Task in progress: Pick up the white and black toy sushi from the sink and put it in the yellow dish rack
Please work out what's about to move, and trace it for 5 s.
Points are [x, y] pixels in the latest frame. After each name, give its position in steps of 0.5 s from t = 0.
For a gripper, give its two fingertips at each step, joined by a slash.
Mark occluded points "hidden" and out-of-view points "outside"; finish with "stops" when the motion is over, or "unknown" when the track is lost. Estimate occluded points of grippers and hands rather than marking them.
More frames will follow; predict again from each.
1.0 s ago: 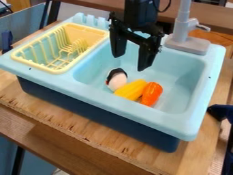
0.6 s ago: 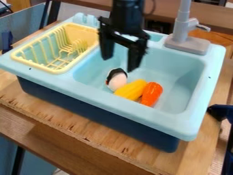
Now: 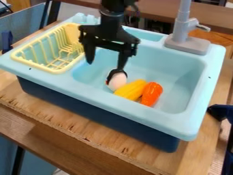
white and black toy sushi: [117, 80] [117, 80] [117, 80] [116, 74] [116, 65] [107, 55] [64, 44] [46, 44] [44, 52] [44, 58] [51, 60]
black robot gripper: [90, 64]/[120, 71] [103, 67]/[133, 66] [102, 75]/[130, 71] [102, 76]/[127, 72] [103, 69]/[126, 67] [96, 61]/[117, 61] [53, 47]/[74, 49] [35, 45]/[55, 49] [34, 51]/[53, 56] [34, 56]/[52, 62] [40, 57]/[60, 62]

